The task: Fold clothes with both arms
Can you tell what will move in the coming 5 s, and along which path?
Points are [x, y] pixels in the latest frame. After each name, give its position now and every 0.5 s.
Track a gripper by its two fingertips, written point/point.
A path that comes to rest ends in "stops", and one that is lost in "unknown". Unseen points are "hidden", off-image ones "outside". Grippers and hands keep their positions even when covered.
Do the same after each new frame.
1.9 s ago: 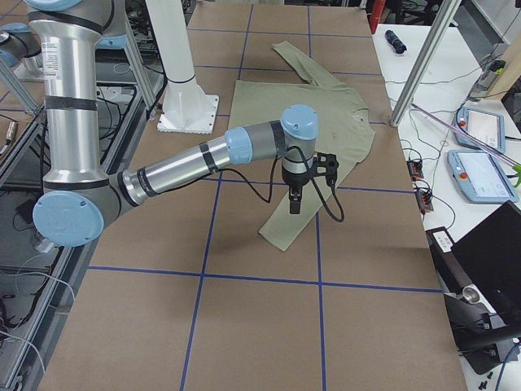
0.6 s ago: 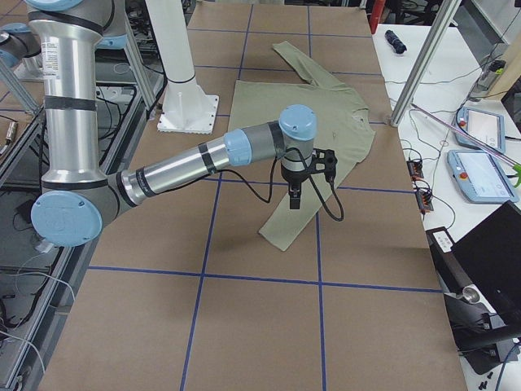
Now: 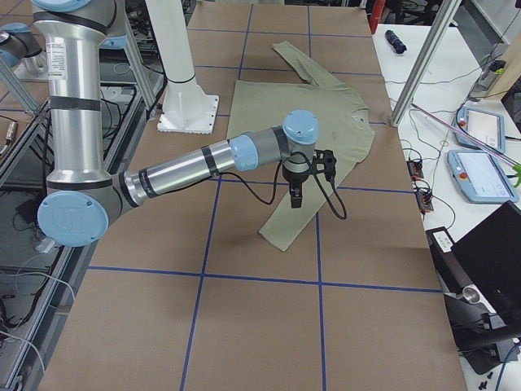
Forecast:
robot's right gripper: [293, 180]/[295, 205] [295, 196]/[295, 220] [288, 222]/[286, 245] [282, 235]/[279, 258] [280, 241]/[278, 257] [285, 237]/[284, 252] [286, 238]/[284, 253] [285, 240]/[283, 253] [284, 244]/[283, 251] [284, 246]/[284, 247] [291, 209]/[291, 210]

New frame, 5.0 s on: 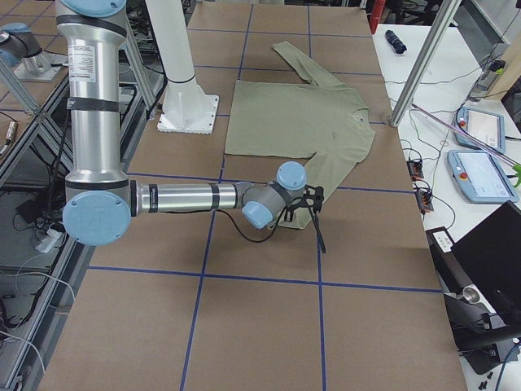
olive green long-sleeve shirt: [303, 127] [303, 121] [302, 118] stops
robot's left gripper: outside outside outside outside outside/[310, 5] [309, 15]/[307, 20] [306, 24]/[305, 29] [298, 31]/[297, 36] [289, 36]/[288, 40] [288, 39]/[286, 43] [285, 42]/[283, 45]
robot's right gripper: [291, 210]/[291, 210] [306, 141]/[306, 142] [333, 77]/[333, 77] [334, 68]/[334, 68] [332, 64]/[329, 70] [333, 55]/[326, 71] [336, 74]/[328, 91] [334, 101]/[324, 120] [331, 114]/[321, 133] stops

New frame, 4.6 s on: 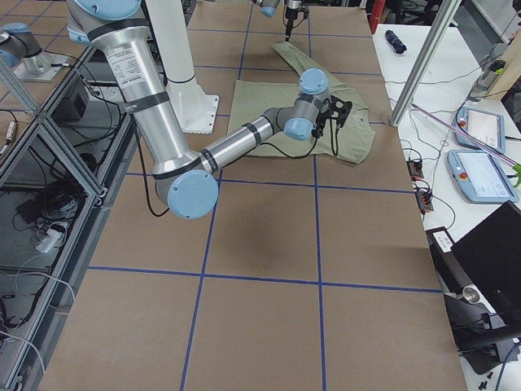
robot's left gripper: [287, 39]/[286, 43] [285, 42]/[283, 46] [283, 45]/[282, 46] [281, 45]/[281, 45] [296, 46]/[296, 46] [314, 60]/[314, 60] [333, 95]/[333, 95] [333, 117]/[333, 117] [327, 119]/[331, 119] [311, 101]/[316, 98] [298, 81]/[302, 78]
robot's right gripper: [331, 115]/[321, 135] [331, 115]/[321, 134] [331, 115]/[321, 134] [329, 116]/[319, 136] [329, 123]/[320, 144] [328, 141]/[319, 163] [321, 161]/[314, 184] [317, 171]/[310, 194] [318, 170]/[311, 193] [309, 155]/[302, 177] [288, 133]/[279, 152]

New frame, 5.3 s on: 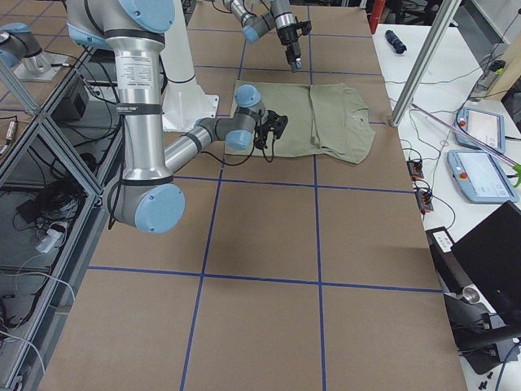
robot's left gripper: [296, 74]/[299, 70] [292, 65]/[295, 62] [285, 58]/[288, 55] [283, 56]/[286, 52] [283, 56]/[286, 53] [283, 56]/[285, 52] [282, 56]/[285, 53] [279, 58]/[282, 55] [252, 76]/[257, 76] [235, 79]/[240, 84] [234, 80]/[237, 86]
robot's right gripper: [275, 129]/[266, 147] [250, 126]/[239, 142] [237, 128]/[227, 143] [237, 136]/[226, 150] [236, 141]/[226, 154] [235, 144]/[226, 156] [233, 150]/[229, 154] [231, 145]/[230, 146] [233, 139]/[232, 140] stops

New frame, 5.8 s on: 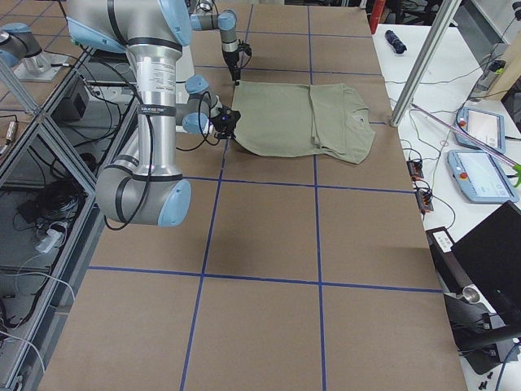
olive green long-sleeve shirt: [300, 120] [298, 118] [296, 117] [294, 115] [293, 116] [296, 117] [305, 118] [315, 120] [320, 121] stops
robot's left gripper: [234, 82]/[237, 86] [236, 84]/[236, 85] [234, 78]/[234, 78] [229, 60]/[229, 60] [229, 56]/[229, 56] [257, 61]/[257, 61] [299, 64]/[299, 64] [328, 69]/[328, 69] [339, 75]/[339, 75] stops
robot's right gripper: [234, 138]/[234, 139] [235, 138]/[234, 139] [236, 136]/[235, 137] [228, 129]/[228, 130] [218, 122]/[217, 122] [247, 121]/[246, 122] [301, 126]/[300, 127] [338, 141]/[338, 141] [349, 146]/[349, 147] [355, 139]/[352, 146] [339, 119]/[329, 136]

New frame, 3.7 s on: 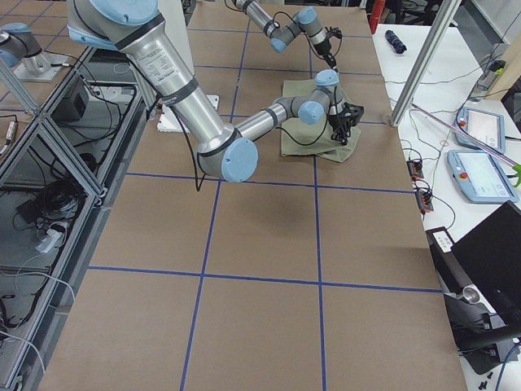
olive green long-sleeve shirt: [320, 121] [320, 121] [320, 121] [320, 121] [320, 121] [320, 121] [320, 121] [320, 121] [320, 121] [319, 121] [301, 126]
robot's right gripper: [345, 144]/[345, 144] [351, 147]/[351, 148] [354, 126]/[347, 139] [322, 121]/[310, 137] [301, 135]/[288, 148] [294, 143]/[281, 155] [293, 147]/[282, 157] [292, 149]/[282, 158] [289, 153]/[285, 157] [286, 151]/[285, 152] [264, 142]/[264, 142]

